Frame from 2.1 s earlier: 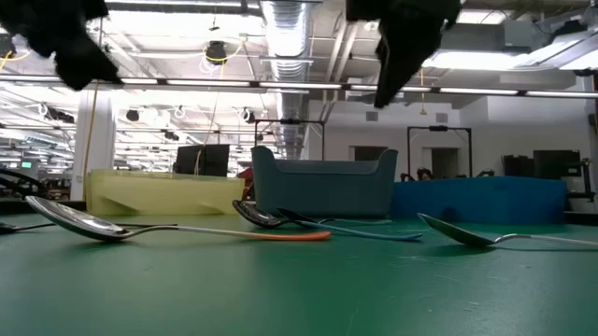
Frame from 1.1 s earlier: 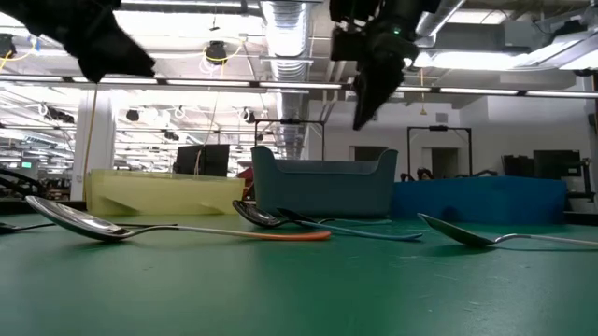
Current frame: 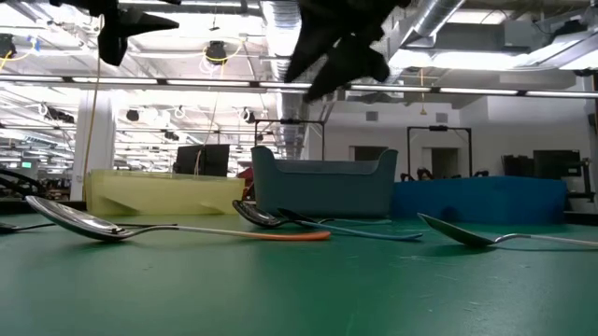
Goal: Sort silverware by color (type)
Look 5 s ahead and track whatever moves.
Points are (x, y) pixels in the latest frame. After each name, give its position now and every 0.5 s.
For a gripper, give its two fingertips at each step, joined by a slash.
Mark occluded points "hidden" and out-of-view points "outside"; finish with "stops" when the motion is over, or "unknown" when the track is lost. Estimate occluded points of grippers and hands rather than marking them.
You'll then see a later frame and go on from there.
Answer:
teal-handled spoon: (331, 219) (331, 219) (331, 219) (331, 219) (331, 219) (331, 219) (331, 219) (331, 219) (326, 218) (317, 216) (314, 215)
robot's left gripper: (179, 24)/(181, 4) (179, 19)/outside outside (180, 10)/outside (179, 25)/(178, 4) (176, 32)/(174, 5) (173, 45)/(171, 20) (172, 49)/(172, 25) (167, 62)/(169, 40) (168, 62)/(172, 44) (169, 60)/(174, 43)
robot's right gripper: (285, 80)/(306, 98) (249, 25)/(271, 50) (252, 6)/(274, 38) (265, 46)/(278, 65) (288, 85)/(285, 94) (295, 112)/(293, 118) (336, 222)/(322, 213) (336, 224)/(324, 217) (343, 231)/(338, 227) (328, 227)/(328, 226) (312, 222)/(312, 222)

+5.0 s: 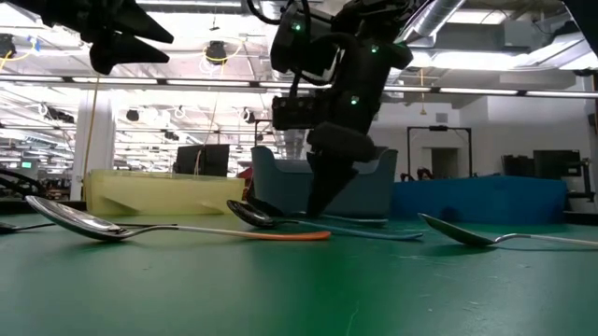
teal-handled spoon: (314, 215) (307, 211) (358, 167) (390, 132) (438, 122) (480, 148) hidden hidden hidden hidden hidden
robot's left gripper: (169, 60)/(174, 43) (169, 61)/(174, 44) (168, 62)/(176, 40) (168, 62)/(176, 40) (166, 64)/(175, 43) (167, 69)/(177, 49) (167, 78)/(179, 59) (168, 78)/(179, 59) (169, 77)/(180, 58) (174, 70)/(180, 51) (177, 55)/(180, 35)
robot's right gripper: (311, 221)/(311, 221) (299, 217)/(299, 217) (352, 179)/(352, 179) (374, 134)/(374, 134) (433, 125)/(434, 125) (470, 144)/(470, 144) (477, 190)/(477, 190) (465, 205)/(470, 204) (438, 164)/(452, 164) (388, 97)/(396, 107) (362, 86)/(370, 101)

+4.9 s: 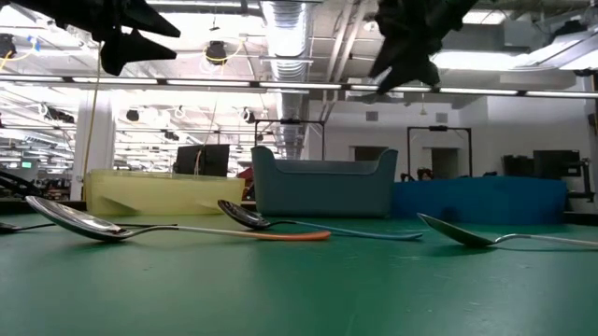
orange-and-white-handled spoon: (527, 237) (527, 237) (527, 237) (527, 237) (527, 237) (527, 237) (527, 237) (527, 237) (514, 235) stops
robot's left gripper: (177, 56)/(180, 37) (179, 47)/(179, 25) (180, 42)/(170, 12) (154, 43)/(134, 8) (150, 73)/(143, 52) (158, 91)/(153, 74) (177, 73)/(173, 53) (181, 75)/(180, 57) (183, 78)/(183, 61) (188, 66)/(186, 48) (177, 25)/(175, 2)
robot's right gripper: (367, 76)/(375, 91) (334, 91)/(342, 110) (414, 100)/(418, 120) (495, 142)/(490, 158) (505, 143)/(498, 160) (521, 157)/(503, 167) (537, 207)/(513, 206) (538, 236)/(513, 232) (558, 290)/(526, 272) (530, 265)/(528, 264) (521, 249)/(521, 249)

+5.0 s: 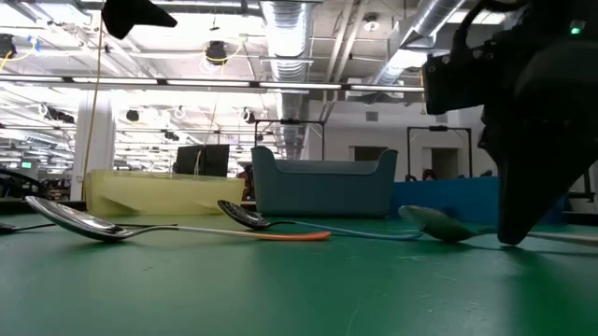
blue-handled spoon: (306, 224) (293, 226) stops
orange-and-white-handled spoon: (519, 233) (484, 180) (383, 135) (283, 89) (238, 78) (207, 75) (187, 80) (191, 94) (198, 101) (197, 105) (194, 111)
robot's left gripper: (177, 25)/(175, 2) (159, 4)/outside (146, 8)/outside (147, 20)/outside (149, 13)/outside (145, 20)/(152, 0) (142, 24)/(152, 5) (147, 27)/(158, 11) (146, 31)/(157, 17) stops
robot's right gripper: (521, 249)/(521, 249) (465, 189)/(465, 189) (374, 123)/(374, 123) (258, 82)/(259, 82) (248, 56)/(248, 56) (212, 59)/(212, 59) (176, 73)/(176, 73) (187, 95)/(187, 95) (195, 95)/(195, 95) (200, 84)/(200, 84) (191, 110)/(191, 110)

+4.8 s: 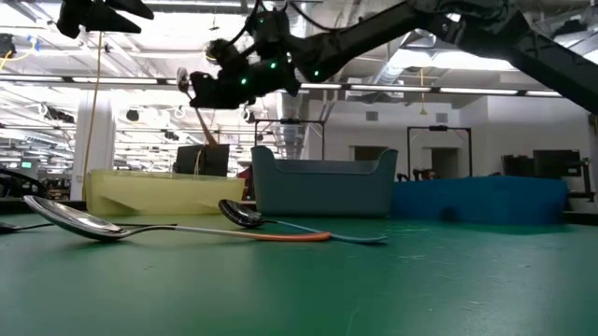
orange-and-white-handled spoon: (196, 107) (190, 118) (183, 128) (179, 137) (178, 145) (178, 151) (176, 161) (178, 168) (178, 169) hidden hidden
robot's left gripper: (143, 31)/(154, 19) (142, 32)/(154, 20) (142, 33)/(154, 21) (140, 33)/(152, 21) (130, 43)/(145, 32) (129, 43)/(144, 32) (129, 43)/(144, 32) (129, 43)/(144, 33) (128, 43)/(144, 33) (128, 45)/(143, 35) (125, 51)/(140, 40)
robot's right gripper: (193, 101)/(193, 101) (189, 116)/(189, 117) (174, 111)/(174, 111) (172, 127)/(172, 127) (174, 138)/(174, 138) (177, 146)/(177, 146) (173, 160)/(173, 160) (173, 166)/(173, 166) (173, 166)/(174, 165) (170, 166)/(177, 164) (167, 160)/(175, 159)

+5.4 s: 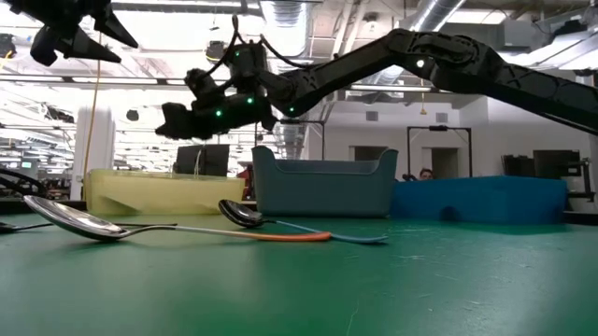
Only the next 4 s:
robot's left gripper: (123, 60)/(138, 47) (122, 63)/(138, 49) (144, 30)/(156, 10) outside outside outside (236, 77)/(241, 53) (203, 123)/(204, 101) (148, 133)/(145, 112)
robot's right gripper: (158, 130)/(167, 130) (163, 95)/(172, 97) (190, 35)/(198, 39) outside outside outside outside outside (471, 44)/(470, 48)

